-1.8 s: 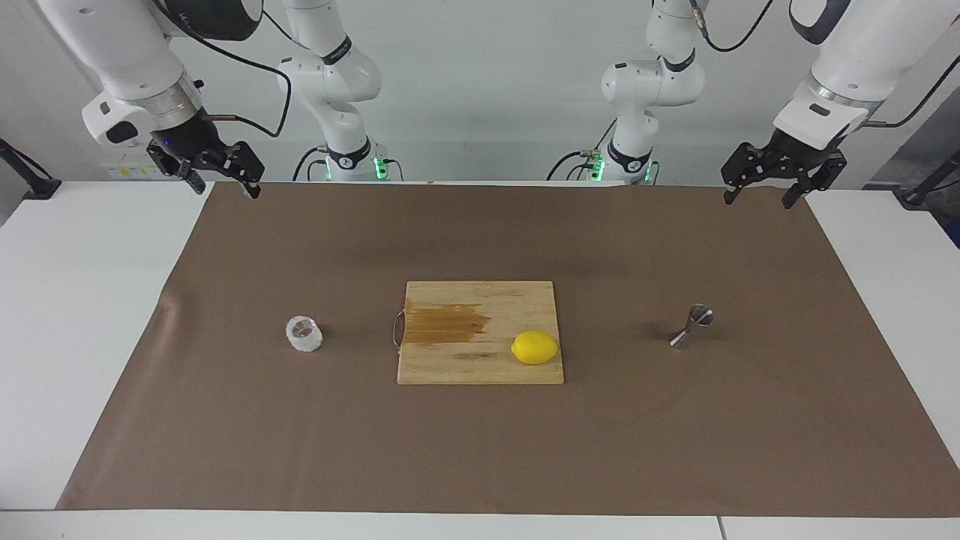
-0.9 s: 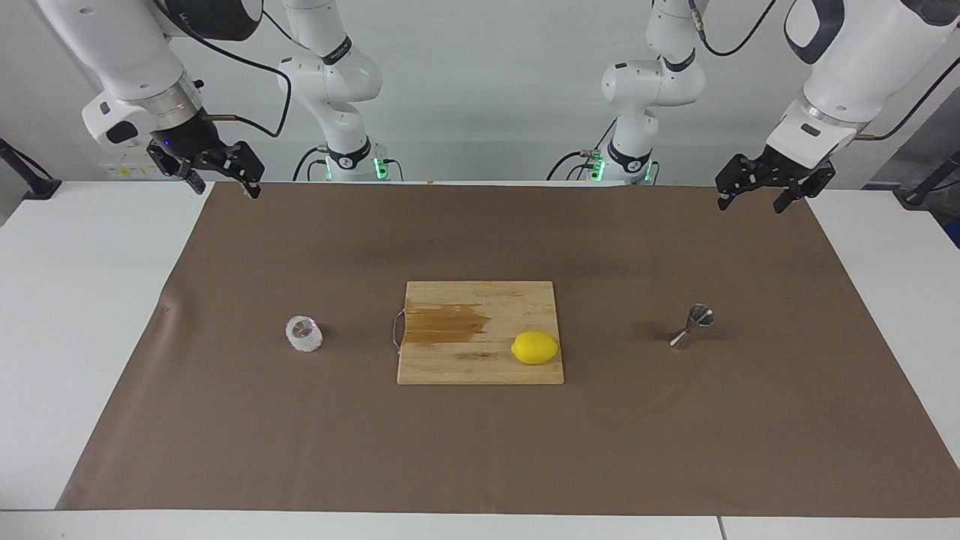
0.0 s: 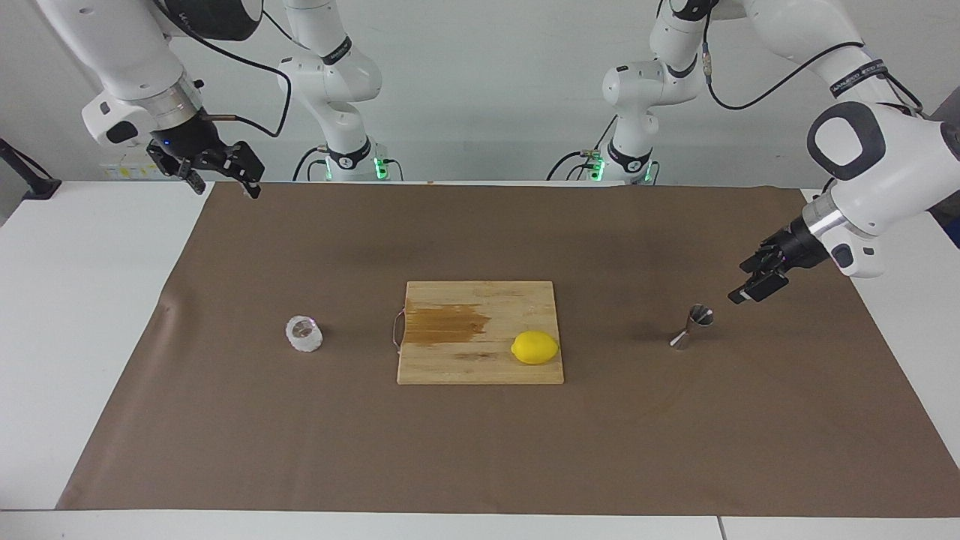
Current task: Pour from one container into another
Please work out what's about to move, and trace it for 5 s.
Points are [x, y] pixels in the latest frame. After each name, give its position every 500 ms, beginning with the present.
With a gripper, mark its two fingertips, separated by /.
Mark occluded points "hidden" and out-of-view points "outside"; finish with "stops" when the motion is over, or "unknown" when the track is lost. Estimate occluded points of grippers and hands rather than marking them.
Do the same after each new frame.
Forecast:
robot's left gripper: [736, 297]/[746, 270] [725, 311]/[720, 277] [728, 308]/[721, 273] [731, 306]/[723, 272] [741, 315]/[724, 281] [730, 328]/[711, 293] [716, 335]/[696, 300] [714, 335]/[693, 301] stops

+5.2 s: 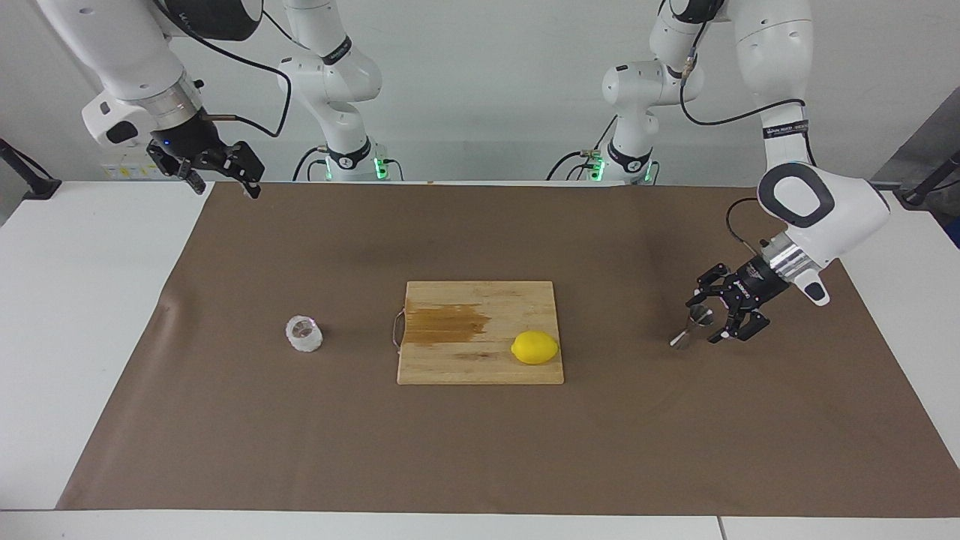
metal jigger: [691, 326] [691, 326] [691, 326] [692, 326] [693, 327] [692, 327] [674, 324] [629, 309] [586, 302] [483, 295] [464, 305]
robot's left gripper: [714, 341]/[692, 309] [714, 341]/[693, 311] [713, 341]/[694, 314] [710, 340]/[695, 318] [708, 339]/[695, 320] [708, 339]/[695, 320] [693, 331]/[682, 311] [621, 314]/[613, 292] [542, 301]/[536, 281] [489, 301]/[482, 283] [466, 315]/[459, 296]

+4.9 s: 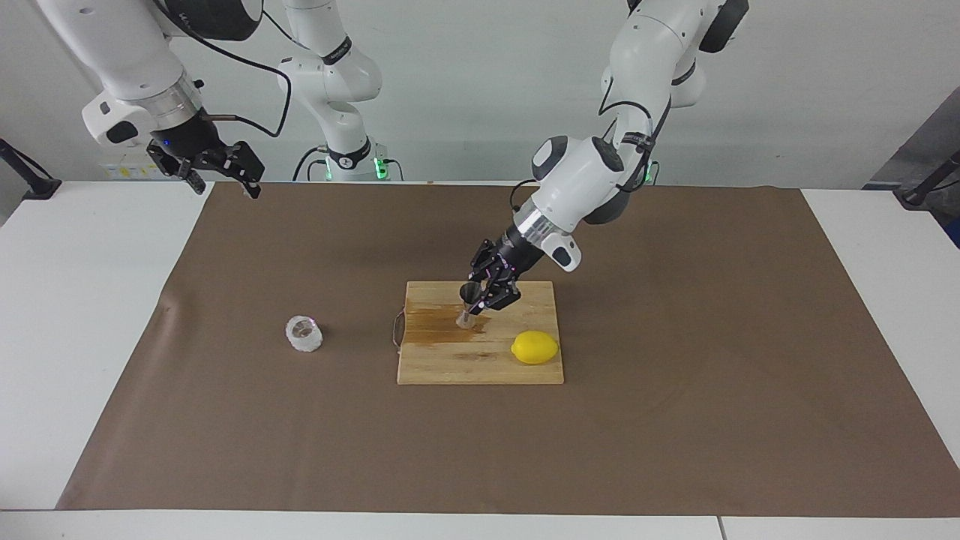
robot's left gripper: [471, 314]/[464, 295] [455, 311]/[450, 294] [452, 312]/[448, 294] [454, 314]/[450, 297] [458, 318]/[451, 289] [455, 311]/[450, 279] [470, 284]/[473, 249] [521, 277]/[536, 247] [614, 265]/[642, 244] [698, 251]/[733, 237] [727, 234]/[777, 233]

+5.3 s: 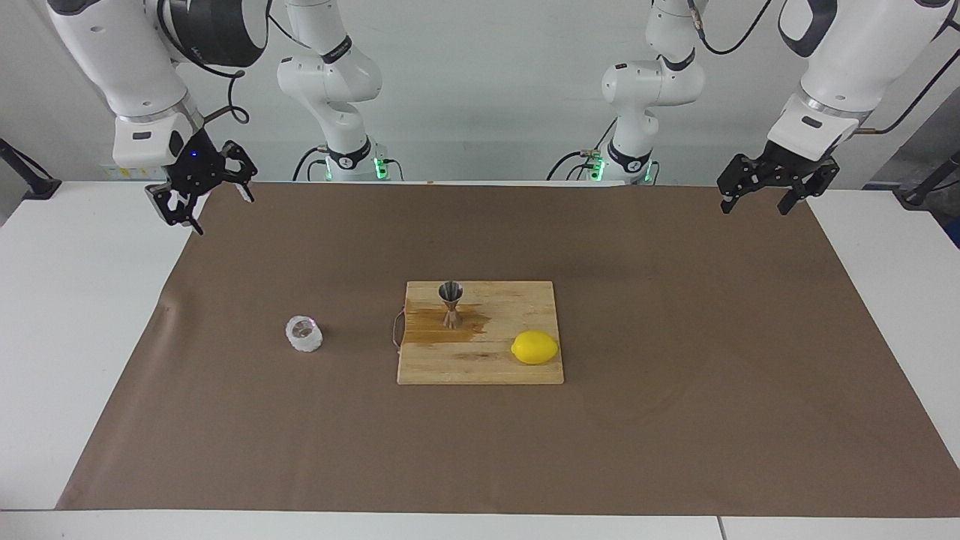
small white cup: [305, 333] [305, 333] [305, 333] [305, 333] [305, 333] [305, 333] [305, 333] [306, 332] [332, 320] [377, 304] [408, 295]
robot's right gripper: [202, 227]/[249, 198] [218, 277]/[244, 242] [260, 318]/[274, 280] [270, 336]/[287, 299] [292, 351]/[308, 314] [296, 356]/[311, 319] [309, 353]/[320, 325] [312, 349]/[320, 330] [342, 338]/[350, 318] [392, 321]/[398, 300] [416, 312]/[419, 293]

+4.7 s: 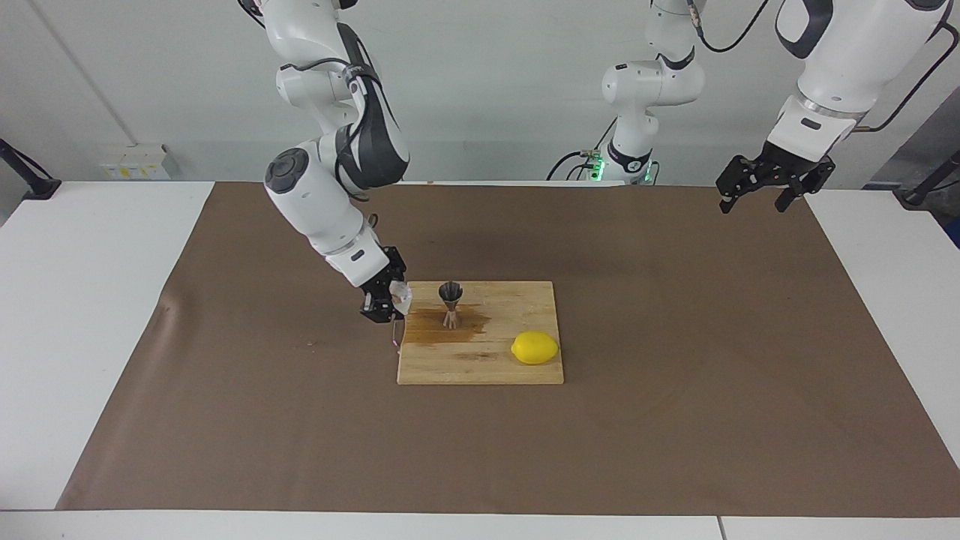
small white cup: [396, 299] [418, 293] [421, 293] [425, 293] [427, 293] [427, 293] [425, 293] [426, 291] [422, 290] [356, 305] [295, 313]
robot's right gripper: [408, 316]/[412, 295] [423, 310]/[425, 291] [428, 310]/[429, 291] [429, 310]/[429, 292] [433, 308]/[432, 290] [433, 308]/[432, 290] [430, 309]/[430, 291] [431, 308]/[433, 289] [415, 312]/[419, 292] [358, 326]/[366, 306] [299, 333]/[309, 314]

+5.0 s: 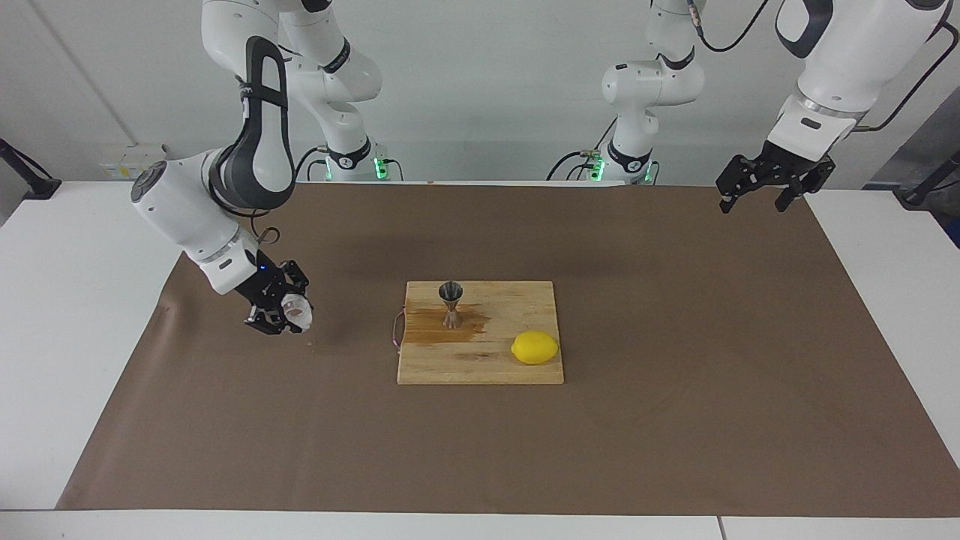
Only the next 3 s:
small white cup: [295, 312] [294, 324] [304, 336] stops
robot's right gripper: [299, 332]/[310, 313] [304, 348]/[315, 328] [309, 355]/[321, 331] [298, 352]/[319, 316] [299, 339]/[328, 304] [290, 327]/[328, 303] [280, 285]/[325, 276]

